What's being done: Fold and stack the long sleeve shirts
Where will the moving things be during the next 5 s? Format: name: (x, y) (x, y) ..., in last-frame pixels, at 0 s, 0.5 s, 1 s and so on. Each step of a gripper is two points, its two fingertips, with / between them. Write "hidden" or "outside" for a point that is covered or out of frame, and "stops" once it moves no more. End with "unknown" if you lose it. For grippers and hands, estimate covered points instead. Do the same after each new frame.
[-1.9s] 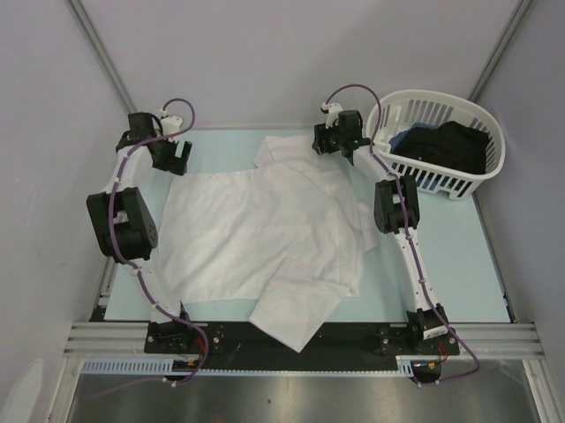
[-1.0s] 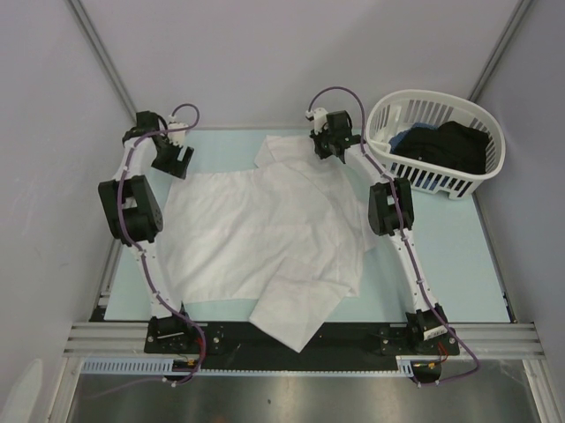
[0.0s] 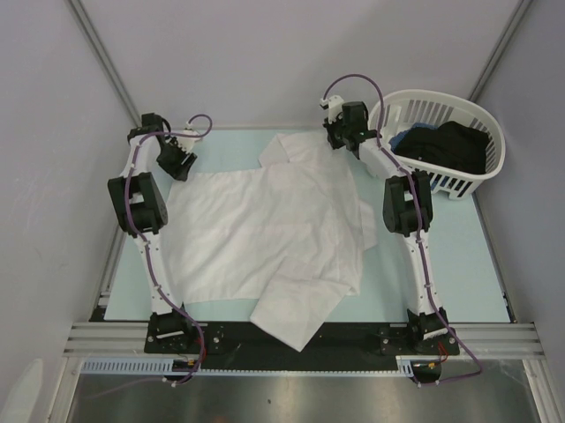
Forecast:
white long sleeve shirt: (269, 234) (269, 234) (269, 233) (269, 231) (269, 236) (269, 240) (269, 243) (269, 246) stops
robot's left gripper: (176, 170)/(186, 179) (179, 168)/(188, 178) (183, 176)/(183, 176) (180, 177)/(180, 177) (177, 192)/(177, 192) (179, 220)/(179, 220) (174, 211)/(179, 224) (166, 155)/(188, 175) (159, 143)/(186, 158) (162, 142)/(189, 157) (173, 162)/(200, 179)
robot's right gripper: (330, 139)/(330, 139) (329, 138)/(329, 138) (323, 135)/(323, 135) (326, 129)/(326, 129) (336, 152)/(336, 152) (342, 189)/(342, 189) (341, 216)/(351, 204) (315, 156)/(328, 145) (311, 166)/(312, 165) (312, 170)/(312, 170) (327, 248)/(328, 227)

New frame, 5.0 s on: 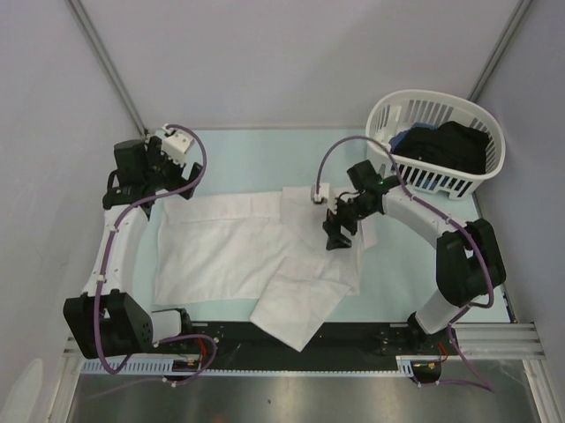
robot's left gripper: (174, 162)/(200, 179) (180, 169)/(205, 185) (180, 171)/(205, 187) (189, 158)/(212, 175) (243, 157)/(262, 177) (273, 175)/(292, 180) (273, 217)/(293, 208) (281, 220)/(290, 214) (287, 217)/(287, 217) (308, 267)/(308, 267) (316, 290)/(316, 290)
robot's right gripper: (327, 248)/(328, 227) (310, 186)/(318, 181) (307, 196)/(313, 194) (310, 186)/(310, 186) (321, 170)/(321, 170) (309, 210)/(309, 210) (299, 219)/(299, 219) (290, 229)/(290, 229) (316, 214)/(332, 192) (346, 200)/(358, 187) (337, 210)/(342, 204)

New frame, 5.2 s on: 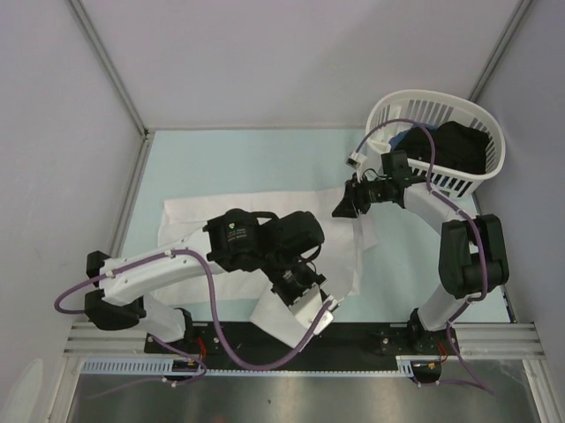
robot's left gripper: (316, 305)/(316, 305) (304, 310)/(304, 310) (283, 242)/(283, 242) (280, 238)/(280, 238) (281, 278)/(281, 278) (276, 231)/(276, 231) (231, 220)/(231, 220) (204, 218)/(204, 218) (192, 222)/(195, 223) (171, 181)/(182, 188) (172, 201)/(177, 206)
robot's right gripper: (332, 214)/(336, 209) (326, 221)/(329, 219) (339, 203)/(344, 201) (337, 203)/(342, 200) (341, 223)/(345, 219) (342, 214)/(347, 209) (341, 211)/(346, 207) (342, 211)/(347, 207) (340, 199)/(346, 194) (335, 181)/(344, 172) (337, 190)/(344, 178)

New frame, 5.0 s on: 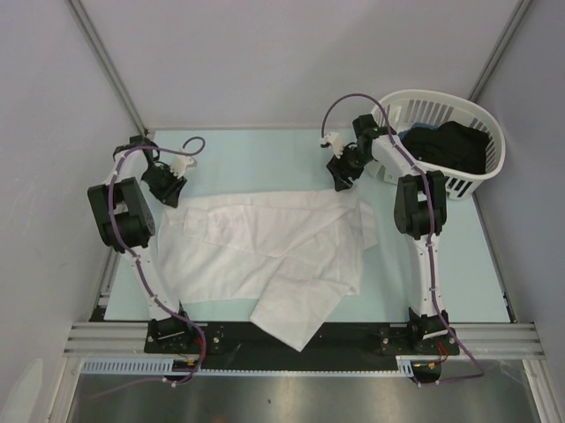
white long sleeve shirt: (268, 250) (268, 250) (269, 246) (270, 233) stops
robot's left gripper: (172, 201)/(177, 206) (172, 198)/(175, 201) (173, 200)/(173, 201) (173, 186)/(173, 186) (173, 179)/(184, 185) (232, 239)/(237, 255) (276, 241)/(286, 248) (283, 242)/(293, 246) (297, 239)/(297, 239) (296, 236)/(302, 241) (299, 239)/(308, 242)
robot's right gripper: (337, 190)/(344, 178) (344, 193)/(350, 181) (347, 191)/(348, 190) (347, 169)/(347, 169) (334, 174)/(346, 157) (346, 262)/(349, 245) (355, 253)/(363, 236) (354, 251)/(365, 236) (353, 256)/(364, 239) stops

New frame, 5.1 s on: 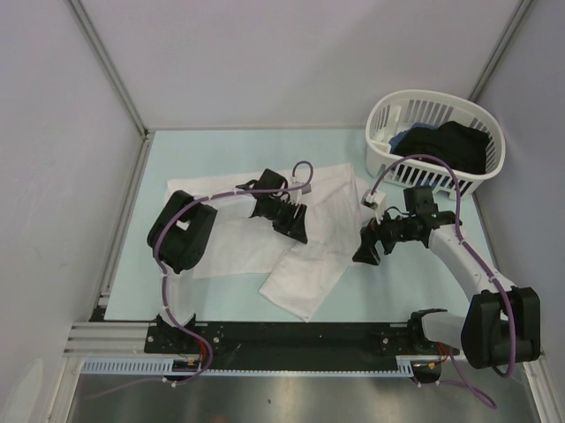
white long sleeve shirt: (270, 229) (270, 229) (270, 229) (270, 229) (270, 228) (269, 224) (269, 220) stops
robot's left gripper: (300, 239)/(307, 242) (303, 241)/(311, 244) (301, 242)/(309, 245) (306, 247)/(311, 249) (314, 236)/(314, 236) (310, 177)/(310, 177) (312, 143)/(312, 143) (311, 127)/(311, 127) (308, 132)/(308, 132) (306, 144)/(306, 144) (198, 198)/(205, 209)
robot's right gripper: (353, 258)/(364, 240) (355, 256)/(366, 239) (356, 254)/(367, 237) (356, 253)/(367, 236) (354, 250)/(365, 234) (346, 228)/(357, 211) (335, 238)/(344, 219) (323, 223)/(334, 210) (326, 179)/(338, 159) (326, 161)/(326, 161) (335, 146)/(335, 146)

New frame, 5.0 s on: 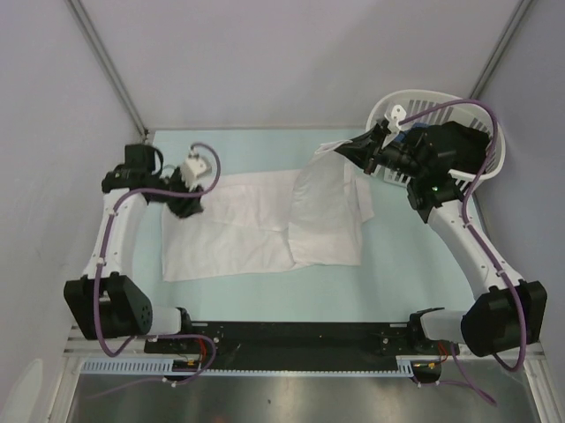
white long sleeve shirt: (269, 219) (270, 217) (270, 216) (273, 210) (276, 199) (276, 191) stops
robot's left gripper: (198, 198)/(205, 209) (180, 268)/(182, 279) (179, 275)/(180, 283) (177, 262)/(177, 262) (178, 235)/(178, 235) (179, 221)/(179, 221) (179, 214)/(181, 220) (160, 210)/(170, 221) (144, 213)/(160, 220) (151, 229)/(163, 239) (153, 239)/(156, 242)
robot's right gripper: (335, 146)/(335, 146) (341, 132)/(341, 132) (343, 131)/(343, 131) (345, 120)/(345, 120) (342, 90)/(342, 90) (326, 76)/(326, 76) (321, 79)/(321, 79) (319, 95)/(319, 95) (320, 93)/(320, 93) stops

